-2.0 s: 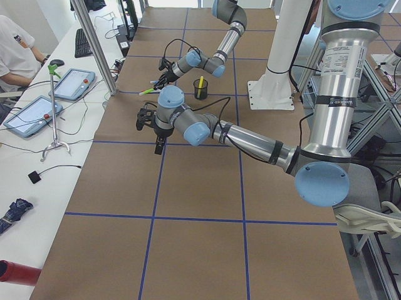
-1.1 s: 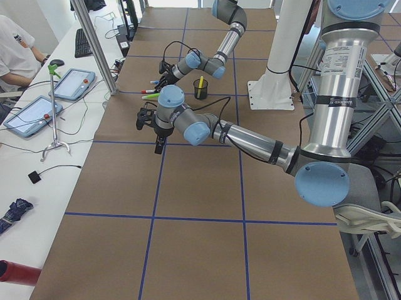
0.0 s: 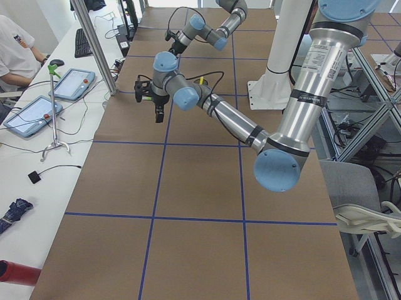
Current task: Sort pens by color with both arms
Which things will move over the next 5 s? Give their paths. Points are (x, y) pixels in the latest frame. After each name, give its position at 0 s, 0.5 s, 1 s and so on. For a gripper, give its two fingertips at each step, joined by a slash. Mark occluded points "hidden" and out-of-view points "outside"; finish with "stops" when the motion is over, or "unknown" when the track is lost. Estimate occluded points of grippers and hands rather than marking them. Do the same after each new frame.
yellow highlighter pen: (200, 87) (200, 87) (200, 87) (200, 87) (200, 87) (200, 87) (200, 86) (201, 83) (202, 80) (196, 78) (172, 79)
robot's left gripper: (158, 122)/(157, 106) (176, 95)/(173, 84) (189, 82)/(186, 73) (191, 74)/(187, 68) (197, 76)/(194, 73) (200, 79)/(198, 76) (202, 80)/(201, 79) (202, 80)/(202, 79) (203, 74)/(203, 74) (200, 65)/(199, 64) (174, 68)/(174, 66)
robot's right gripper: (166, 68)/(166, 62) (174, 46)/(174, 40) (177, 36)/(177, 30) (180, 35)/(180, 29) stops

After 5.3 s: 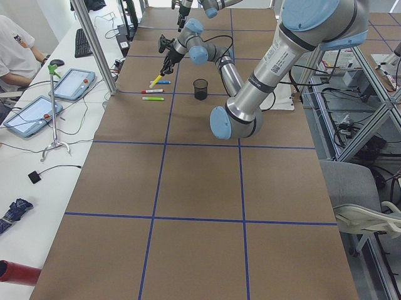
yellow highlighter pen: (157, 80) (151, 88) (146, 97) (142, 102) (145, 103) (147, 107) (147, 107) (147, 107) hidden hidden hidden
robot's left gripper: (160, 77)/(160, 75) (144, 92)/(144, 90) (145, 100)/(145, 98) (148, 101)/(148, 99) (149, 101)/(150, 98) (151, 102)/(152, 91) (147, 97)/(150, 86) (139, 114)/(144, 104) (134, 152)/(143, 138) (145, 183)/(151, 163) (149, 189)/(154, 169)
robot's right gripper: (180, 33)/(179, 26) (180, 32)/(179, 25) (180, 31)/(179, 25) (180, 31)/(179, 25) (180, 31)/(180, 25) (180, 31)/(179, 25) (177, 29)/(177, 23) (175, 21)/(175, 15) (177, 15)/(177, 9) (179, 13)/(179, 8) (180, 13)/(180, 8)

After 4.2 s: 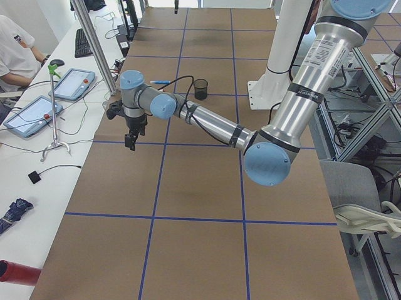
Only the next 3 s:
robot's left gripper: (138, 168)/(146, 151) (149, 188)/(154, 168) (149, 188)/(155, 169) (153, 192)/(158, 172) (156, 194)/(160, 175) stops

